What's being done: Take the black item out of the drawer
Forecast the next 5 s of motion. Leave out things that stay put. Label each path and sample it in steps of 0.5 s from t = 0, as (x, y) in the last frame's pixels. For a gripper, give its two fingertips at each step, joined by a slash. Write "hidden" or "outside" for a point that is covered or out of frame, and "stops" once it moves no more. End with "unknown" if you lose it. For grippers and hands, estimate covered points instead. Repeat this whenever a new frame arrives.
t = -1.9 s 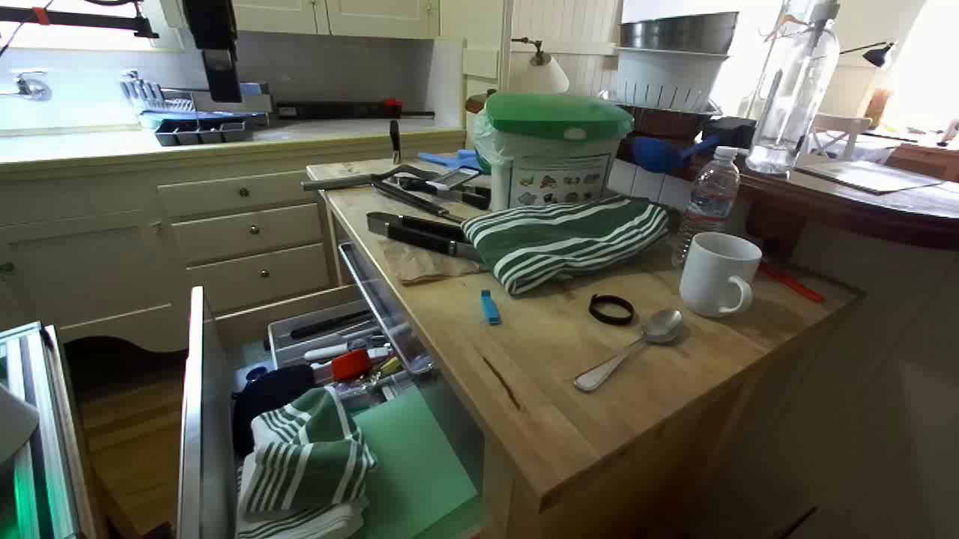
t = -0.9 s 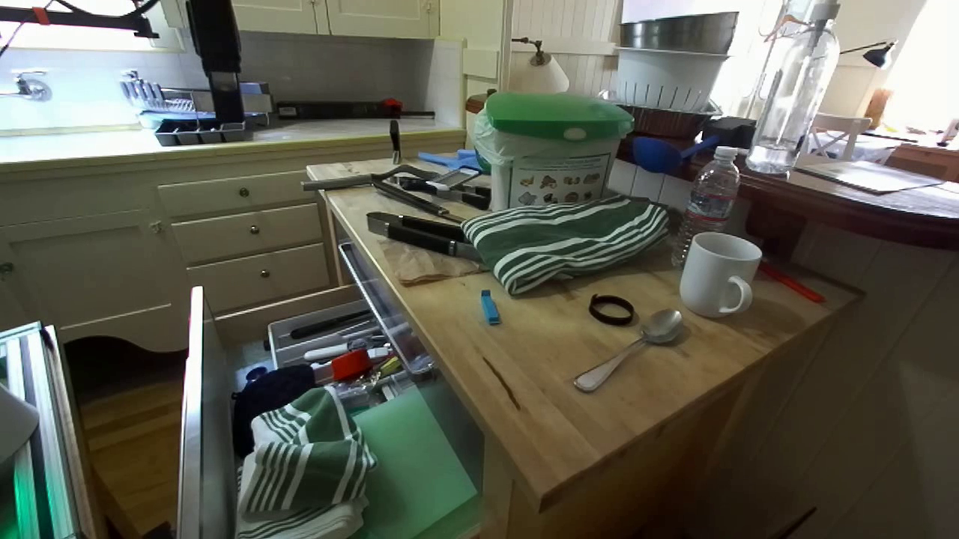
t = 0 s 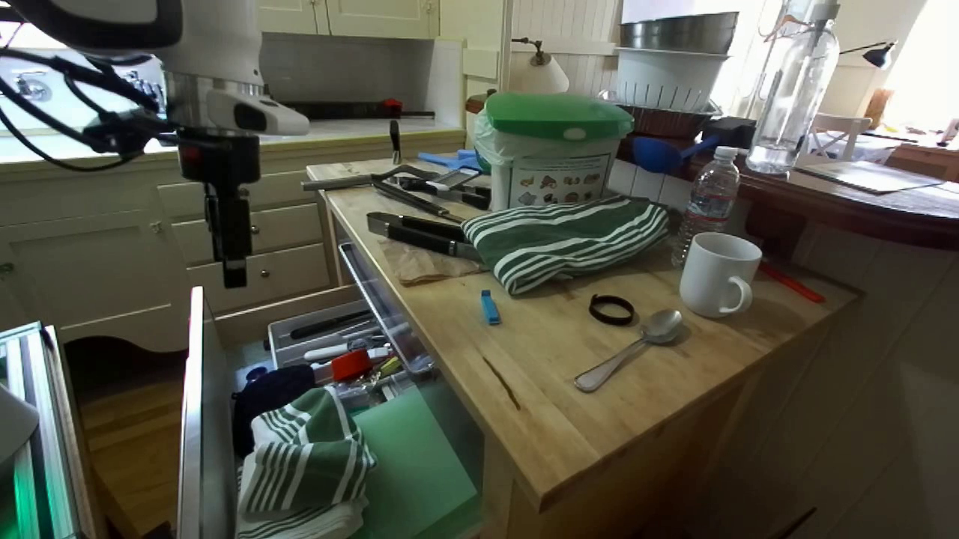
gripper: (238, 286)/(226, 263) (248, 318)/(238, 293) (250, 326)/(242, 300) (289, 391)/(276, 355) (296, 430)/(272, 394) (291, 423)/(279, 383) (278, 453)/(283, 402) (283, 454)/(290, 404) (278, 475)/(291, 422) (300, 454)/(304, 432) (297, 444)/(297, 440)

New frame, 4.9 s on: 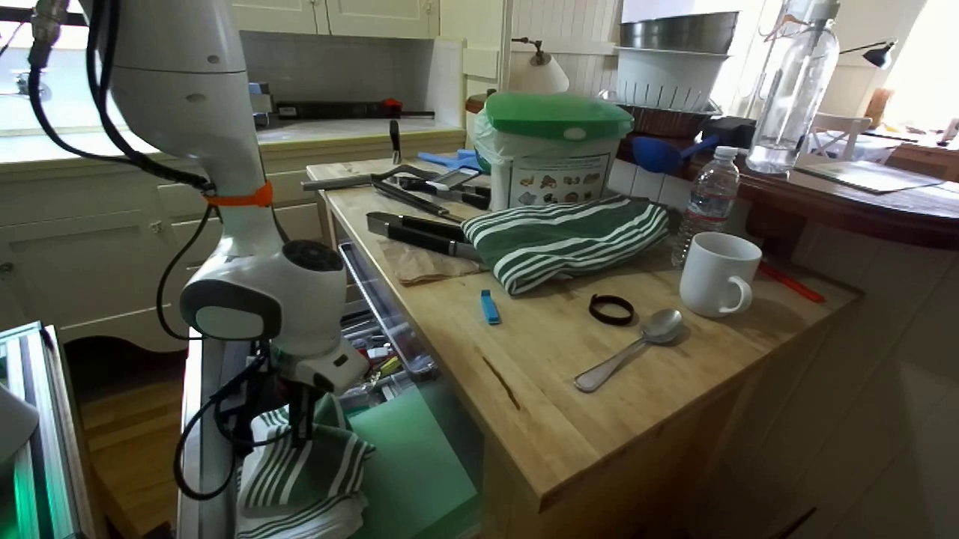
green and white striped towel: (306, 455) (299, 450) (304, 463) (328, 463) (325, 469) (319, 477) (318, 479) (318, 479) (318, 479) (317, 482) (312, 487)
gripper: (300, 444)/(300, 439) (286, 435)/(284, 431) (298, 460)/(295, 456) (326, 485)/(322, 480) (347, 499)/(322, 478) (349, 483)/(311, 457) (322, 501)/(292, 467) (329, 475)/(301, 444) (312, 468)/(289, 438) (304, 486)/(285, 453) (288, 518)/(270, 483)

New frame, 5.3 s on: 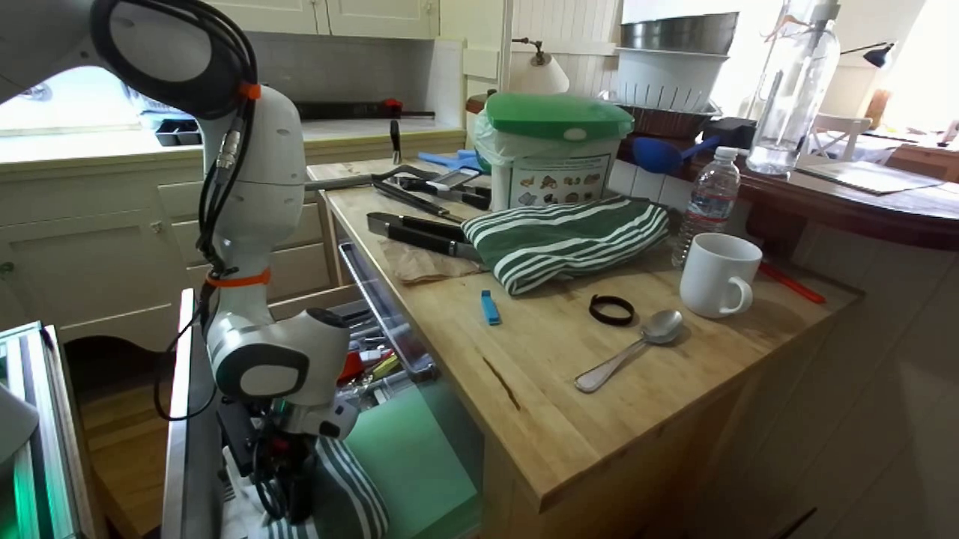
green and white striped towel: (307, 490) (296, 492) (296, 491) (304, 488) (298, 484) (290, 482) (284, 481) stops
gripper: (283, 527)/(265, 491) outside/(232, 511) outside/(215, 532) outside/(243, 523) (253, 531)/(208, 508) (268, 521)/(222, 504) (291, 500)/(241, 490) (258, 462)/(202, 445) (256, 442)/(201, 425) (278, 403)/(223, 393) (255, 384)/(201, 377)

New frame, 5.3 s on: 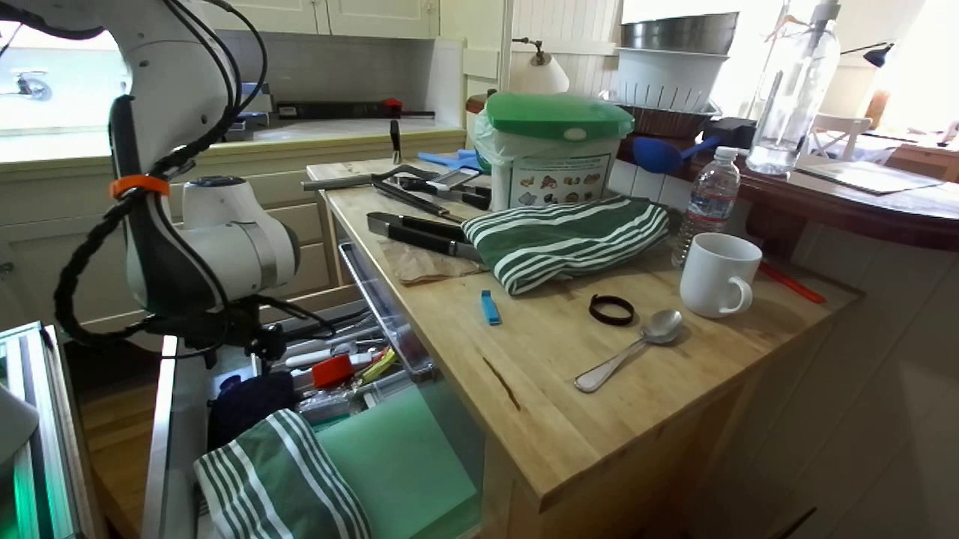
gripper: (264, 372)/(212, 366) (274, 372)/(224, 367) (286, 368)/(238, 367) (281, 377)/(236, 377) (293, 379)/(250, 380) (299, 382)/(257, 384) (295, 385)/(271, 387) (284, 386)/(282, 386) (281, 385)/(255, 388) (278, 384)/(230, 390) (285, 377)/(240, 383)

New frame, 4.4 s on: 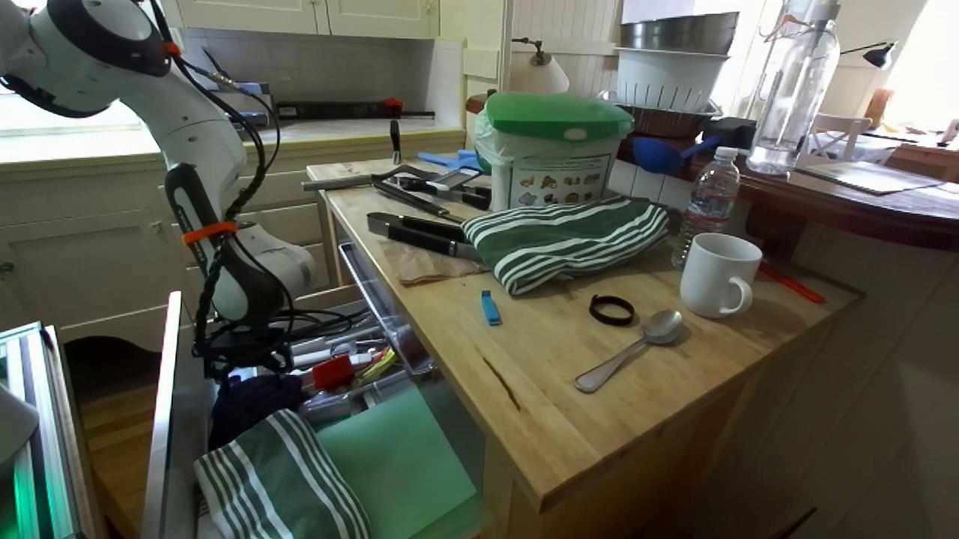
black oven mitt: (253, 404) (253, 404) (254, 404) (255, 404) (256, 404) (255, 404) (256, 389) (274, 346) (283, 297) (267, 282) (284, 245)
gripper: (276, 386)/(228, 392) (285, 375)/(240, 382) (275, 393)/(228, 400) (282, 392)/(239, 399) (271, 398)/(249, 401) (266, 395)/(250, 397) (251, 383)/(236, 385) (278, 323)/(264, 326) (277, 265)/(263, 270) (238, 258)/(225, 267) (253, 220)/(242, 231)

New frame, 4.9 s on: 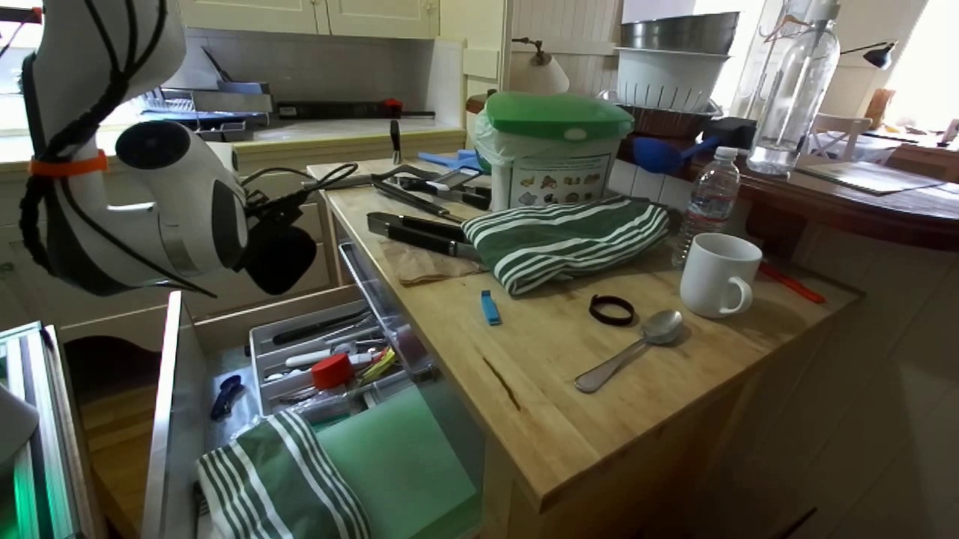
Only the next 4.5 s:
black oven mitt: (279, 258) (297, 212) (316, 166) (342, 128) (399, 127) (456, 125) (494, 144) (480, 214) (489, 220) (503, 246)
gripper: (251, 231)/(240, 241) (264, 190)/(254, 201) (271, 179)/(261, 189) (316, 78)/(305, 89) (403, 6)/(391, 21) (484, 47)/(471, 63) (487, 110)/(473, 121) (485, 199)/(473, 202) (506, 178)/(485, 173) (589, 28)/(552, 45)

